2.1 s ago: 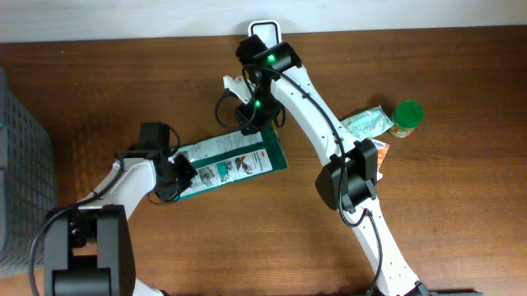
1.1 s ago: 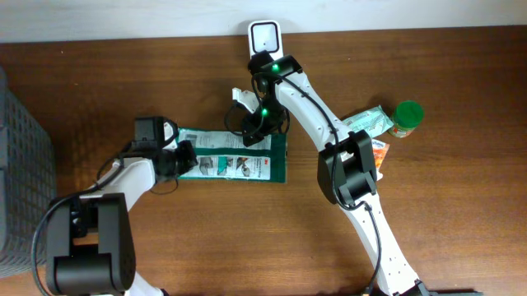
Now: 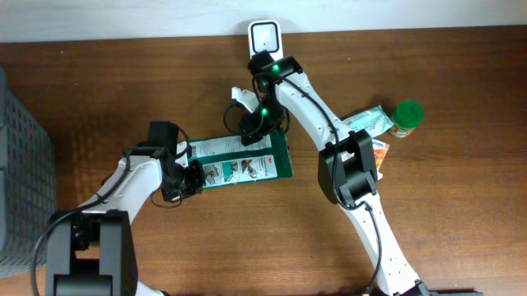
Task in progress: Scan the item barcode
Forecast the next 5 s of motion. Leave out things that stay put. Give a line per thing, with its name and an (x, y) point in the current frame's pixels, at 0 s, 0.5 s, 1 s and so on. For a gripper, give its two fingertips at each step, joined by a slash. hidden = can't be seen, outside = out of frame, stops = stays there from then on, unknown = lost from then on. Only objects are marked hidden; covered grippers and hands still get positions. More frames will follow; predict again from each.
green and white 3M packet: (237, 160) (236, 157) (233, 154) (232, 155) (230, 156) (223, 158) (216, 161) stops
robot's left gripper: (202, 188)/(202, 188) (203, 180)/(203, 180) (185, 133)/(185, 133) (220, 165)/(220, 165) (200, 168)/(200, 168) (195, 167)/(195, 167) (194, 167)/(194, 167) (194, 166)/(194, 166) (194, 165)/(194, 165) (194, 164)/(194, 164) (202, 160)/(202, 160)
robot's right gripper: (244, 144)/(254, 136) (244, 144)/(255, 137) (236, 176)/(252, 170) (255, 126)/(274, 117) (244, 143)/(259, 137) (207, 150)/(224, 148) (230, 155)/(242, 157) (263, 118)/(289, 110) (252, 155)/(283, 148) (231, 165)/(249, 168) (209, 163)/(220, 166)

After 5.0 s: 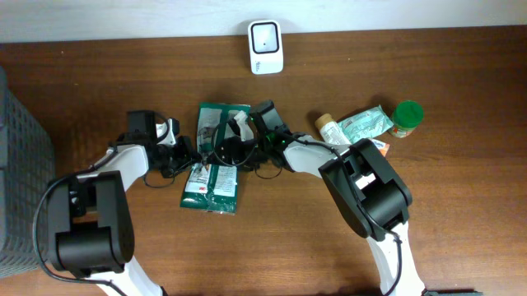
green and white 3M packet: (216, 158) (228, 157) (241, 160) (242, 160) (251, 137) (259, 113) (288, 68) (311, 31) (299, 37) (305, 34) (341, 61)
robot's left gripper: (202, 160)/(202, 160) (209, 163)/(209, 163) (223, 170)/(223, 170) (224, 169)/(224, 169) (224, 169)/(224, 169) (179, 148)/(186, 144) (162, 153)/(194, 140) stops
robot's right gripper: (209, 163)/(220, 166) (230, 159)/(238, 161) (249, 165)/(259, 169) (242, 166)/(252, 169) (250, 167)/(250, 167) (272, 140)/(272, 140) (305, 61)/(305, 61) (319, 43)/(319, 43) (305, 47)/(305, 47) (318, 36)/(318, 36) (329, 4)/(329, 4)

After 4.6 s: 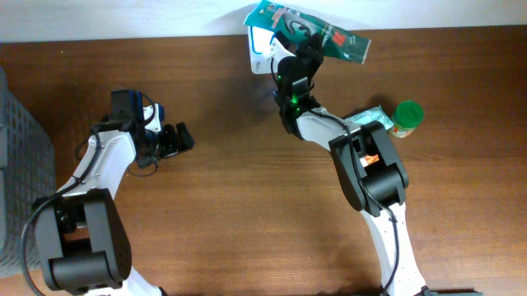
green and white 3M packet: (307, 33) (350, 68) (393, 103) (387, 136) stops
robot's left gripper: (162, 154)/(193, 141) (162, 154)/(193, 141) (162, 154)/(193, 141) (162, 154)/(193, 141) (162, 154)/(193, 141) (162, 154)/(193, 141) (162, 154)/(193, 141) (162, 154)/(193, 141) (161, 152)/(193, 139) (138, 159)/(183, 167) (139, 183)/(185, 190)
robot's right gripper: (317, 37)/(317, 37) (330, 14)/(330, 14) (392, 118)/(392, 118) (388, 132)/(426, 140) (403, 107)/(456, 109) (444, 131)/(512, 132) (384, 166)/(432, 163) (370, 179)/(414, 175) stops

